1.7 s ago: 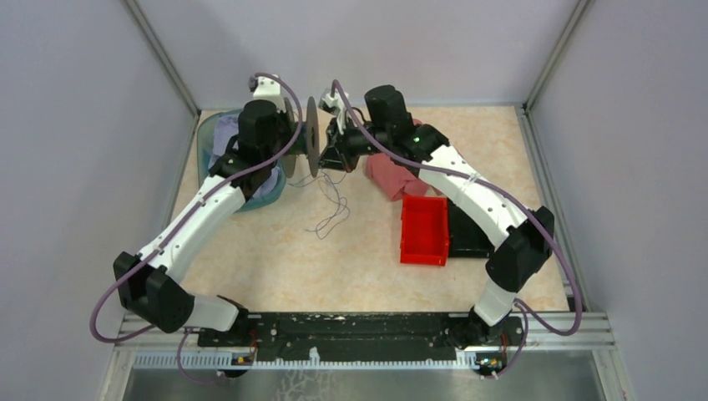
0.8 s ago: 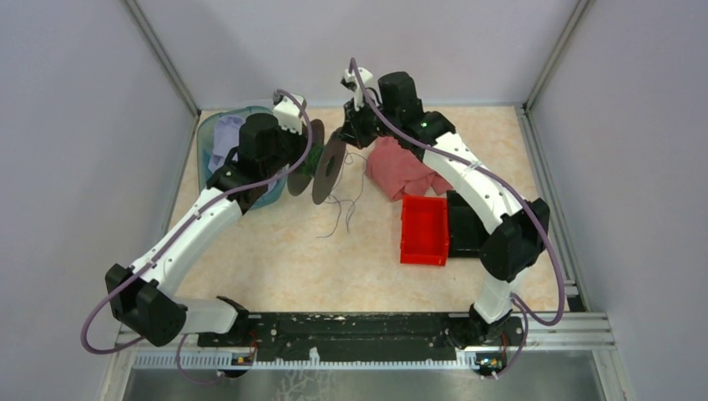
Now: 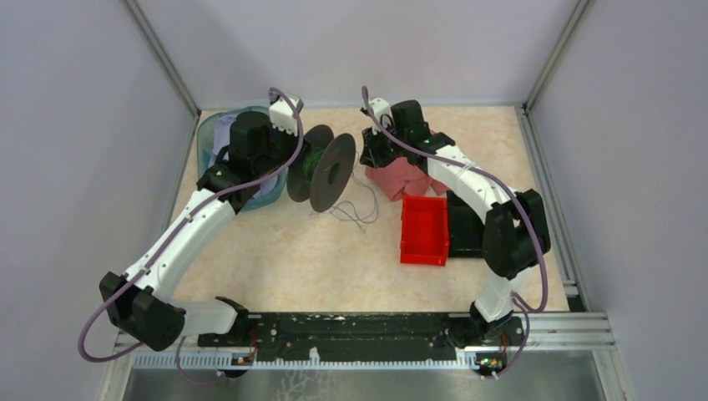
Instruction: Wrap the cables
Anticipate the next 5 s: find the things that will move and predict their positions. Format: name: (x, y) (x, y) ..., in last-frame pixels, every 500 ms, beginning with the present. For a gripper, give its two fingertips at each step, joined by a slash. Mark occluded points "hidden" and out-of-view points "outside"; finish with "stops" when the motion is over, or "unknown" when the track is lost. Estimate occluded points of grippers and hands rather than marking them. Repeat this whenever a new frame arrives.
black spool with green core: (321, 168) (322, 168) (322, 166) (316, 153) (310, 141) (295, 122) (262, 94) (233, 83) (240, 85) (276, 92) (293, 99)
thin blue cable: (354, 205) (350, 209) (347, 212) (351, 207) (356, 202) (362, 194) (373, 181) (374, 161) (373, 158) (347, 180) (346, 186)
robot's left gripper: (312, 145)/(312, 145) (311, 145)/(311, 145) (315, 144)/(315, 144) (316, 145)/(316, 145) (308, 138)/(308, 138) (272, 94)/(272, 94) (240, 74)/(240, 74) (202, 69)/(202, 69) (213, 70)/(213, 70) (253, 74)/(253, 74) (271, 79)/(271, 79)
robot's right gripper: (362, 160)/(365, 158) (369, 162)/(378, 155) (361, 164)/(368, 154) (360, 167)/(361, 163) (370, 170)/(370, 170) (409, 167)/(409, 167) (427, 172)/(427, 172) (449, 169)/(449, 169) (450, 168)/(450, 168) (401, 177)/(410, 171) (353, 170)/(360, 155)

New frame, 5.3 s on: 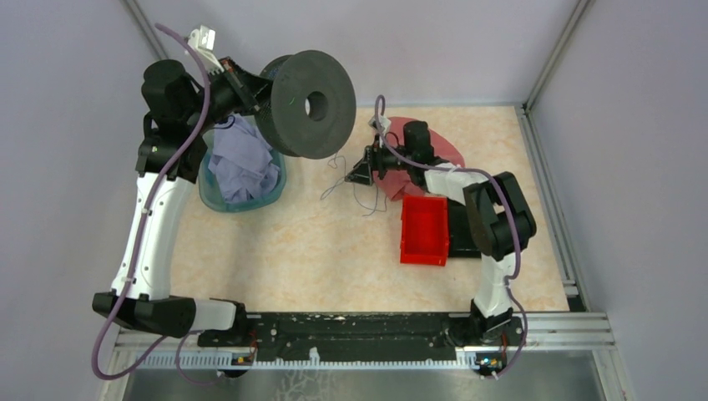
black spool with green core: (304, 104) (306, 105) (306, 105) (297, 100) (265, 98) (274, 116) (284, 135) (295, 152) (309, 165) (317, 175) (323, 173)
thin blue cable: (350, 186) (348, 188) (348, 188) (350, 190) (350, 207) (354, 193) (358, 179) (365, 161) (378, 136) (389, 133) (395, 149)
robot's left gripper: (281, 83)/(281, 83) (284, 84)/(284, 84) (283, 84)/(283, 84) (272, 82)/(272, 82) (241, 84)/(241, 84) (251, 99)/(251, 99) (262, 114)/(262, 114) (283, 132)/(283, 132) (303, 144)/(303, 144) (311, 153)/(311, 153) (316, 151)/(316, 151)
robot's right gripper: (345, 178)/(352, 168) (339, 168)/(349, 160) (334, 178)/(340, 174) (340, 185)/(340, 185) (352, 217)/(352, 217) (348, 205)/(348, 205) (363, 148)/(363, 148) (377, 104)/(377, 104) (394, 84)/(394, 84) (413, 77)/(413, 77) (418, 101)/(418, 101)

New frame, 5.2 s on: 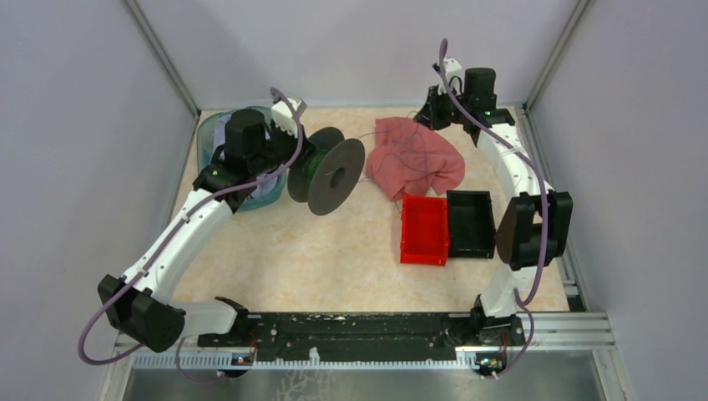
black spool with green core: (326, 171) (325, 155) (317, 141) (304, 131) (297, 133) (304, 137) (312, 146) (318, 156) (322, 162) stops
thin blue cable: (398, 158) (393, 168) (376, 188) (361, 206) (346, 209) (339, 195) (343, 187) (351, 183) (355, 189) (359, 193) (357, 187)
robot's left gripper: (318, 146)/(318, 146) (312, 130)/(312, 130) (298, 119)/(298, 119) (283, 115)/(283, 115) (275, 115)/(275, 115) (285, 121)/(285, 121) (297, 127)/(297, 127) (309, 135)/(309, 135) (312, 141)/(312, 141) (312, 145)/(312, 145) (308, 141)/(308, 141)
robot's right gripper: (416, 118)/(416, 118) (405, 146)/(405, 146) (381, 173)/(381, 173) (356, 195)/(356, 195) (330, 196)/(330, 196) (323, 164)/(323, 164) (328, 147)/(328, 147) (337, 137)/(337, 137) (358, 128)/(358, 127) (367, 138)/(369, 136) (379, 140)/(384, 137)

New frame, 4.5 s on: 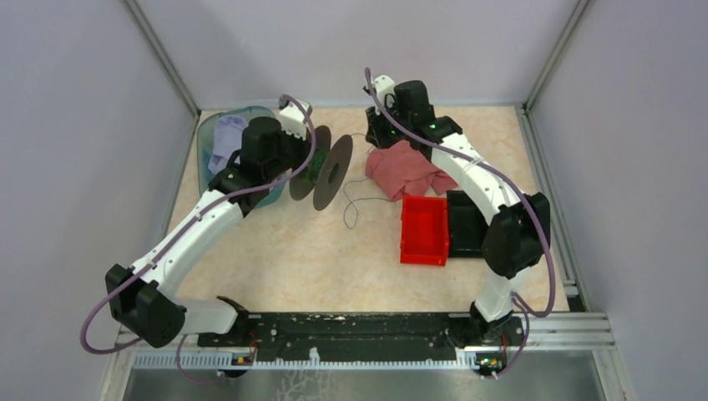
black spool with green core: (321, 167) (316, 164) (320, 162) (324, 161) (328, 163) (323, 157) (309, 138) (295, 125) (286, 117) (284, 119) (288, 128)
thin blue cable: (360, 193) (357, 186) (359, 189) (363, 193) (367, 198) (374, 198) (372, 204) (365, 214) (361, 227) (357, 234) (353, 232)
robot's left gripper: (312, 145)/(312, 145) (308, 141)/(308, 141) (306, 138)/(306, 138) (313, 137)/(313, 137) (316, 138)/(316, 138) (311, 135)/(311, 135) (289, 114)/(289, 114) (278, 109)/(278, 109) (261, 98)/(261, 98) (260, 104)/(260, 104) (268, 111)/(268, 111)
robot's right gripper: (368, 138)/(370, 136) (379, 141)/(384, 138) (379, 159)/(389, 153) (367, 166)/(377, 158) (366, 160)/(369, 157) (371, 164)/(371, 164) (377, 186)/(377, 186) (363, 207)/(363, 207) (359, 227)/(359, 227) (351, 230)/(351, 230) (343, 210)/(343, 210)

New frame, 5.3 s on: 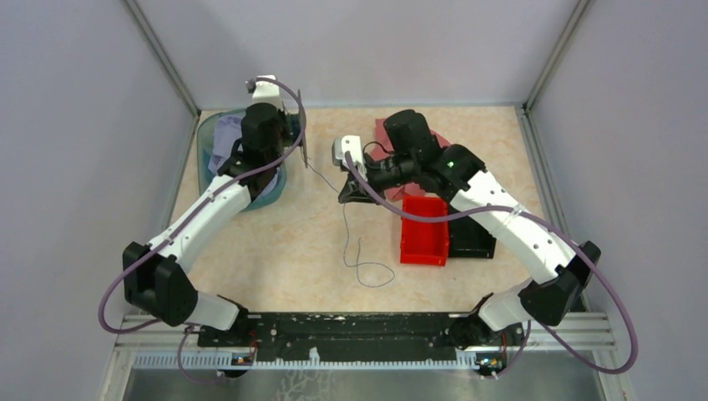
black spool with green core: (292, 130) (299, 145) (308, 159) (316, 168) (323, 178) (327, 178) (328, 169) (324, 162) (321, 155) (321, 148) (322, 146)
thin blue cable: (353, 237) (351, 213) (359, 188) (364, 171) (371, 175) (375, 193) (374, 211) (370, 213) (362, 193) stops
robot's left gripper: (274, 114)/(274, 114) (285, 127)/(285, 127) (300, 139)/(300, 139) (308, 147)/(308, 147) (320, 159)/(320, 159) (323, 159)/(323, 159) (321, 147)/(321, 147) (310, 140)/(310, 140) (305, 130)/(305, 130) (308, 126)/(308, 126) (309, 120)/(309, 120)
robot's right gripper: (338, 200)/(338, 200) (342, 167)/(342, 167) (348, 134)/(348, 134) (358, 118)/(358, 118) (378, 113)/(378, 113) (378, 145)/(378, 145) (369, 172)/(369, 172) (362, 188)/(364, 185) (366, 182)/(373, 171) (368, 177)/(379, 164) (360, 190)/(369, 181)

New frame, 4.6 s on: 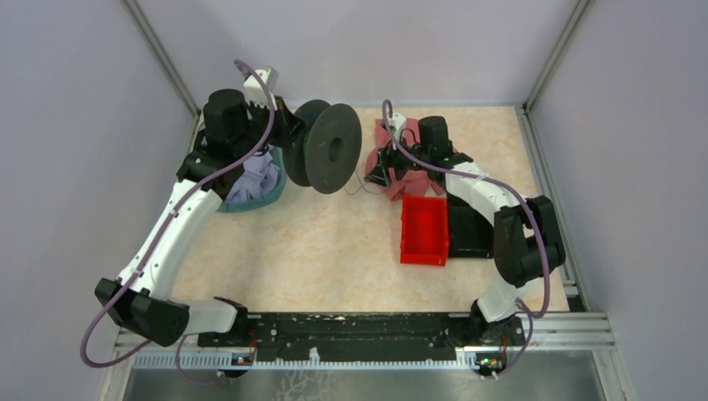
black spool with green core: (321, 146) (323, 146) (323, 146) (315, 139) (304, 134) (295, 132) (293, 138) (303, 146) (316, 154) (322, 160) (326, 164)
thin blue cable: (362, 185) (363, 192) (360, 194) (363, 202) (356, 213) (339, 222) (336, 204) (341, 184) (349, 169) (358, 176) (368, 203)
robot's left gripper: (308, 122)/(308, 122) (309, 121)/(309, 121) (308, 121)/(308, 121) (302, 117)/(302, 117) (280, 109)/(280, 109) (277, 113)/(277, 113) (275, 120)/(275, 120) (290, 128)/(290, 128) (307, 134)/(307, 134) (316, 140)/(316, 140) (319, 141)/(319, 141)
robot's right gripper: (366, 178)/(376, 165) (357, 187)/(365, 178) (349, 196)/(354, 186) (348, 205)/(348, 203) (346, 218)/(346, 218) (331, 235)/(331, 235) (316, 191)/(316, 191) (322, 155)/(322, 155) (337, 129)/(337, 129) (350, 124)/(350, 124) (364, 143)/(365, 143)

